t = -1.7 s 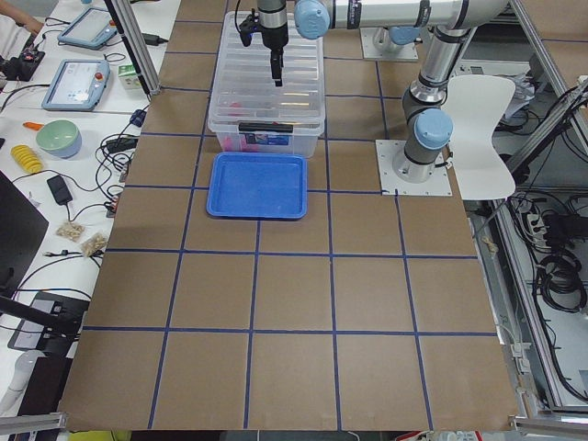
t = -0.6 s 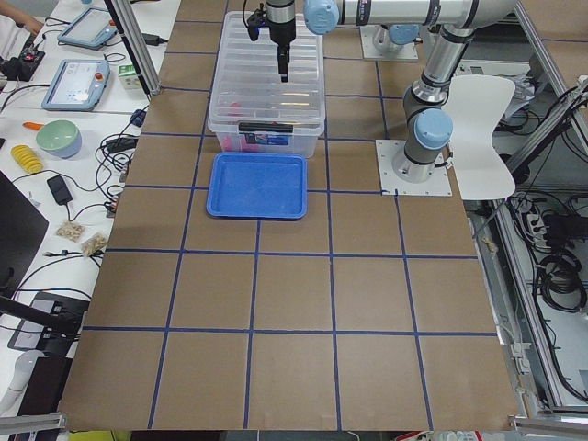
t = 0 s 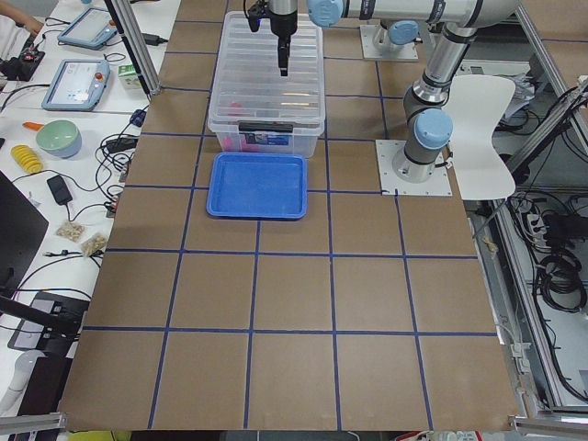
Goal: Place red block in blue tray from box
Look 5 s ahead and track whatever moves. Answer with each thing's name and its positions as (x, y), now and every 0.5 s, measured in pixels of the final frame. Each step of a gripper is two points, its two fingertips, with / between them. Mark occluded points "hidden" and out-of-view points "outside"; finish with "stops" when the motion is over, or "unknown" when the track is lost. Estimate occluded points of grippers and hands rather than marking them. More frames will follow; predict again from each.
clear plastic box lid: (270, 67) (270, 67) (271, 57) (272, 46) (273, 38) (273, 32) (274, 29) stops
black gripper: (284, 76)/(284, 71) (291, 71)/(291, 67) (293, 74)/(293, 69) (294, 77)/(294, 72) (295, 79)/(295, 74) (295, 82)/(295, 76) (293, 86)/(293, 80) (290, 89)/(290, 83) (284, 96)/(284, 90) (277, 104)/(277, 98) (279, 114)/(279, 107)

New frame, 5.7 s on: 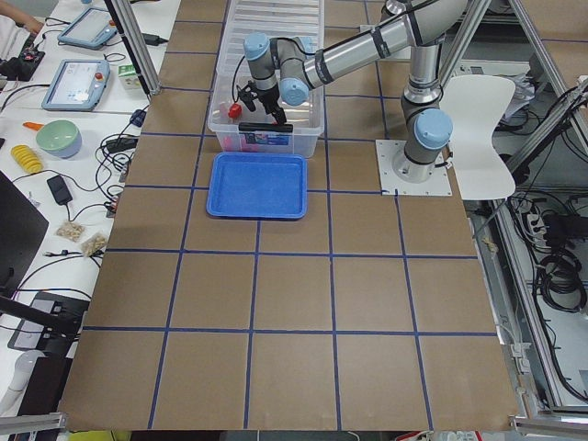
red block: hidden hidden hidden hidden hidden hidden hidden (248, 110) (249, 130) (250, 151) (251, 167)
black gripper: (284, 127)/(283, 119) (281, 130)/(281, 122) (279, 132)/(279, 125) (278, 133)/(278, 126) (274, 130)/(274, 125) (266, 120)/(266, 115) (257, 110)/(257, 105) (252, 114)/(252, 108) (251, 136)/(252, 130) (250, 157)/(251, 151) (251, 173)/(251, 166)

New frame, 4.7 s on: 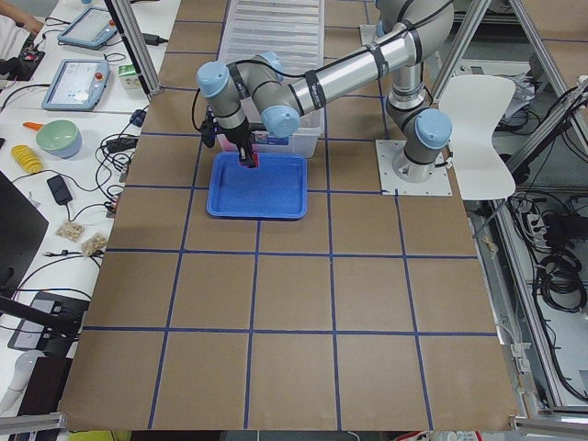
clear plastic box lid: (274, 27) (274, 27) (274, 27) (274, 27) (273, 31) (273, 39) (272, 49) (271, 62) (270, 67) stops
red block: (251, 160) (252, 172) (253, 181) (254, 184) stops
black gripper: (250, 166)/(251, 160) (251, 178)/(252, 171) (252, 186)/(253, 180) (252, 190)/(253, 183) (250, 189)/(251, 182) (246, 185)/(247, 177) (244, 173)/(245, 164) (247, 139)/(248, 131) (255, 114)/(256, 107) (267, 96)/(267, 90) (276, 83)/(276, 77)

